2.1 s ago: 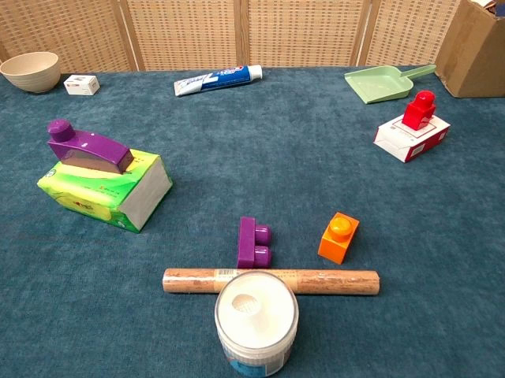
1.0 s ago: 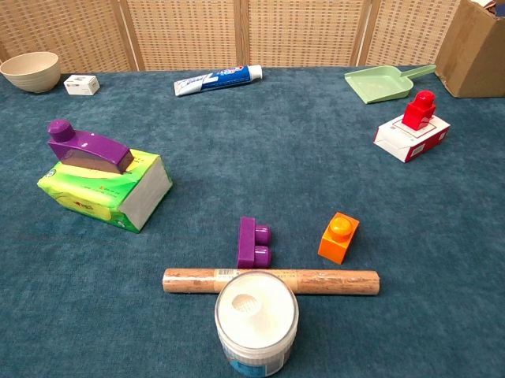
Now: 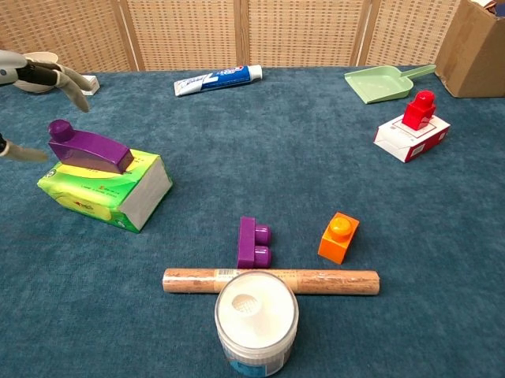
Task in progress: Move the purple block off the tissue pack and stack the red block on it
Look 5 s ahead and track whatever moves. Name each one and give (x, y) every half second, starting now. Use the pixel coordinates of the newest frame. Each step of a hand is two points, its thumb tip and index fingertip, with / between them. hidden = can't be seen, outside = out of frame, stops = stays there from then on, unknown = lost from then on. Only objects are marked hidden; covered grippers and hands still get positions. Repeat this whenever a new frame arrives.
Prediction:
purple sloped block: (89, 150) (89, 149) (88, 149) (118, 113) (206, 109) (266, 130) (295, 151) (305, 167) stops
left robot hand: (46, 158)/(87, 110) (69, 165)/(102, 128) (80, 163)/(98, 138) (110, 130)/(127, 102) (194, 124)/(213, 95) (252, 141)/(272, 118) (280, 160)/(300, 139) (292, 174)/(315, 151) (296, 166)/(340, 121) (253, 121)/(300, 67) (90, 96)/(133, 44)

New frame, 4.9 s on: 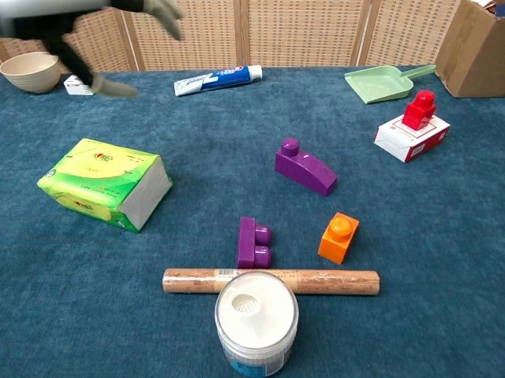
red block: (419, 111) (419, 111) (419, 111) (419, 111) (419, 111) (419, 111) (419, 111) (419, 111) (416, 108) (409, 98) (387, 106)
left robot hand: (136, 93)/(180, 39) (0, 102)/(39, 54) outside outside outside outside outside outside outside outside outside
right robot hand: outside outside (469, 107)/(434, 69) (436, 105)/(403, 78) (426, 109)/(396, 88) (421, 115)/(392, 98) (422, 120)/(397, 106) (422, 123)/(402, 111) (418, 122)/(401, 107) (409, 113)/(394, 95) (388, 121)/(369, 102)

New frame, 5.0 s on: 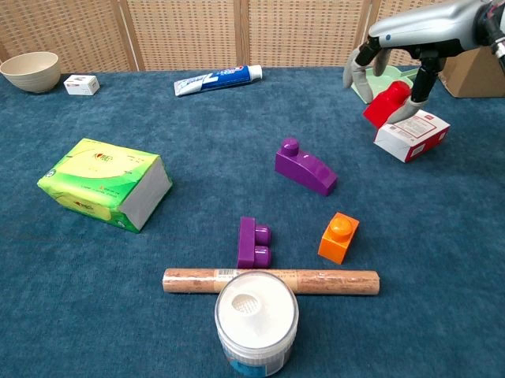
red block: (387, 106) (346, 118) (308, 121) (308, 124) (304, 129) (301, 131) (300, 130) (298, 132) (298, 136) (301, 137) (304, 136)
right robot hand: (388, 121)/(369, 102) (348, 135)/(327, 115) (312, 137)/(291, 119) (311, 139)/(292, 123) (308, 144)/(288, 127) (306, 146)/(287, 130) (305, 145)/(286, 130) (302, 147)/(283, 132) (303, 151)/(283, 136) (306, 152)/(287, 137) (310, 150)/(286, 134)

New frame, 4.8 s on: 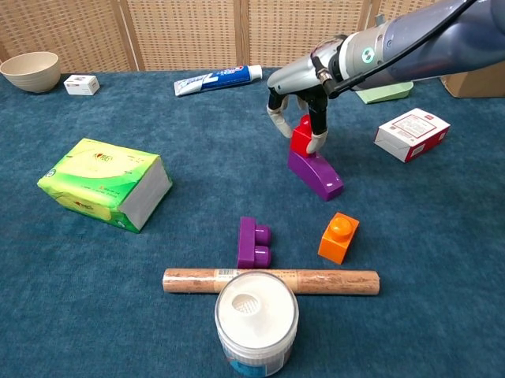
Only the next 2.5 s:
right robot hand: (309, 151)/(290, 136) (313, 148)/(282, 130) (350, 110)/(318, 88) outside outside outside

